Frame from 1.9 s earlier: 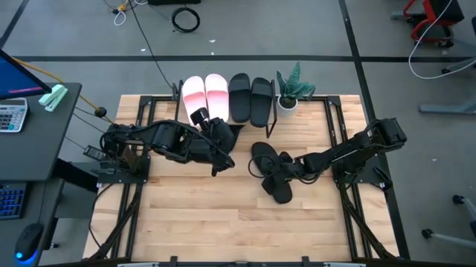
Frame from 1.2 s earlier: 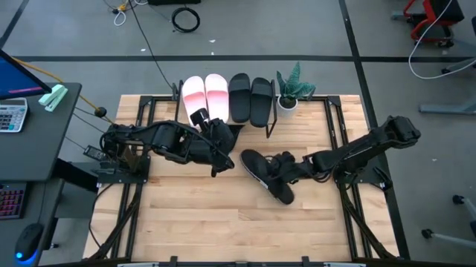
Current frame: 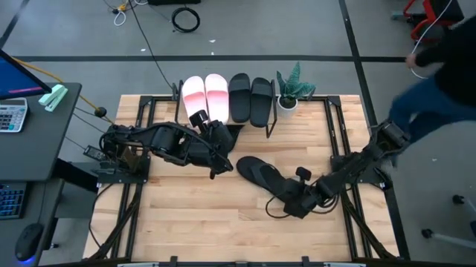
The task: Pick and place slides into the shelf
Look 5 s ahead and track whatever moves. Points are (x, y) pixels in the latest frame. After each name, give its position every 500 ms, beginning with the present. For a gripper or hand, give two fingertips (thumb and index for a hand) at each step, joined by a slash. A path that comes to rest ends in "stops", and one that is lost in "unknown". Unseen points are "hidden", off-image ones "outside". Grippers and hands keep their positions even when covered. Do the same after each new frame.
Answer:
black flip-flop: (266, 179) (264, 182) (267, 179) (269, 176) (272, 178) (274, 183) (274, 183) (274, 183) (271, 181) (265, 172) (263, 162)
human hand: (407, 59)/(408, 67) (386, 34)/(388, 41) outside outside outside outside outside outside outside (405, 10)/(407, 16) outside
robot's left gripper: (227, 135)/(228, 136) (227, 135)/(228, 135) (229, 147)/(230, 147) (231, 164)/(231, 164) (229, 166)/(230, 167) (228, 165)/(229, 166) (228, 165)/(229, 166) (226, 172)/(227, 174) (220, 193)/(220, 193) (214, 205)/(214, 205) (214, 205)/(214, 205)
robot's right gripper: (284, 189)/(284, 188) (277, 195)/(277, 195) (265, 184)/(265, 184) (263, 163)/(263, 163) (271, 172)/(271, 172) (281, 183)/(281, 183) (283, 194)/(284, 191) (277, 196)/(277, 189) (272, 194)/(273, 188) (258, 165)/(258, 165) (258, 161)/(258, 161)

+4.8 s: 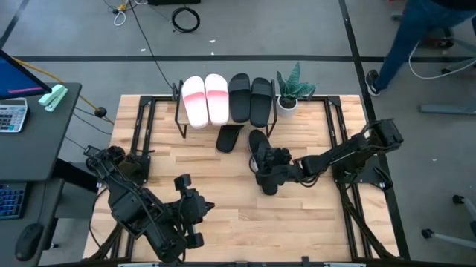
black flip-flop: (263, 162) (261, 162) (260, 162) (258, 162) (256, 159) (249, 145) (246, 139) (248, 142) stops
black flip-flop: (234, 126) (234, 126) (234, 126) (234, 126) (231, 125) (218, 119) (214, 118) stops
robot's left gripper: (214, 204)/(214, 206) (215, 206)/(215, 208) (216, 210)/(216, 211) (215, 213)/(215, 213) (213, 216)/(213, 217) (213, 215)/(213, 217) (213, 215)/(213, 217) (215, 201)/(215, 202) (218, 177)/(219, 178) (253, 163)/(253, 164) (240, 145)/(240, 145)
robot's right gripper: (257, 161)/(258, 161) (255, 158)/(257, 156) (253, 162)/(256, 158) (256, 182)/(258, 178) (261, 184)/(262, 184) (260, 164)/(260, 164) (260, 152)/(260, 152) (261, 163)/(261, 163) (262, 162)/(262, 161) (280, 159)/(280, 158) (287, 154)/(287, 154)

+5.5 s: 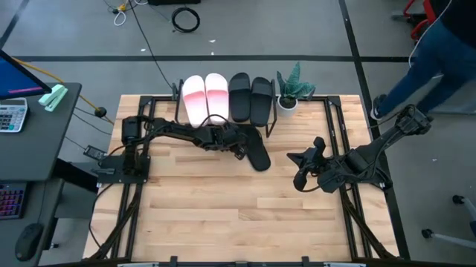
black flip-flop: (248, 143) (248, 143) (248, 143) (248, 143) (251, 150) (252, 153) (252, 151) (251, 148) (251, 148) (251, 148) (252, 143)
robot's left gripper: (236, 141)/(237, 141) (241, 151)/(241, 151) (257, 158)/(257, 158) (264, 163)/(264, 163) (261, 174)/(261, 174) (256, 198)/(257, 198) (257, 190)/(257, 190) (253, 170)/(253, 171) (251, 162)/(251, 162) (252, 173)/(252, 174) (252, 165)/(252, 165)

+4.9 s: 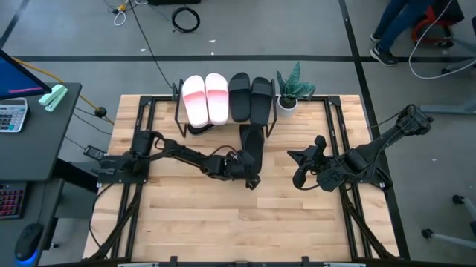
black flip-flop: (251, 145) (254, 133) (254, 128) stops
robot's left gripper: (252, 167)/(252, 167) (250, 153)/(250, 154) (252, 146)/(252, 146) (253, 143)/(254, 143) (231, 150)/(231, 150) (213, 154)/(214, 154) (219, 147)/(220, 147) (214, 141)/(215, 141) (209, 134)/(214, 136) (209, 137)/(210, 137) (197, 132)/(197, 133)

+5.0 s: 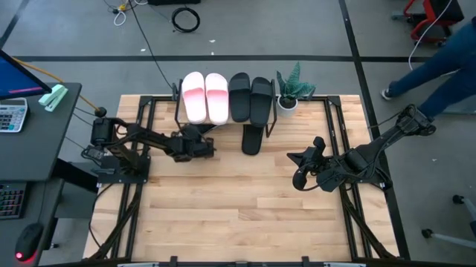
robot's left gripper: (197, 132)/(197, 133) (196, 129)/(196, 129) (199, 129)/(200, 129) (201, 137)/(201, 137) (212, 141)/(212, 141) (211, 132)/(211, 132) (216, 140)/(217, 141) (213, 143)/(213, 143) (213, 129)/(213, 129) (216, 125)/(216, 125) (219, 126)/(219, 126)
robot's right gripper: (287, 155)/(288, 154) (287, 155)/(288, 154) (287, 155)/(288, 154) (287, 155)/(288, 154) (287, 155)/(288, 154) (273, 165)/(273, 165) (247, 168)/(248, 165) (254, 168)/(255, 165) (255, 164)/(256, 161) stops

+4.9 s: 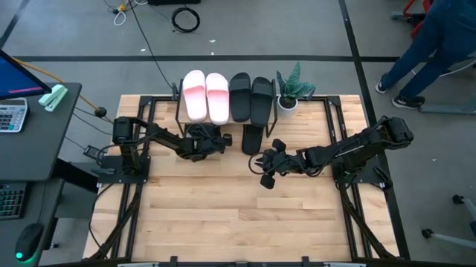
robot's left gripper: (218, 125)/(219, 125) (217, 131)/(217, 131) (211, 123)/(211, 123) (213, 128)/(213, 128) (224, 133)/(225, 133) (217, 127)/(217, 127) (216, 122)/(216, 122) (227, 129)/(227, 129) (237, 140)/(237, 140) (233, 152)/(234, 152) (201, 148)/(201, 148)
robot's right gripper: (255, 164)/(256, 161) (255, 164)/(256, 161) (255, 164)/(256, 161) (255, 162)/(256, 160) (255, 162)/(256, 160) (255, 162)/(256, 160) (255, 162)/(256, 160) (255, 162)/(256, 159) (256, 162)/(257, 159) (260, 159)/(261, 157) (265, 166)/(266, 163)

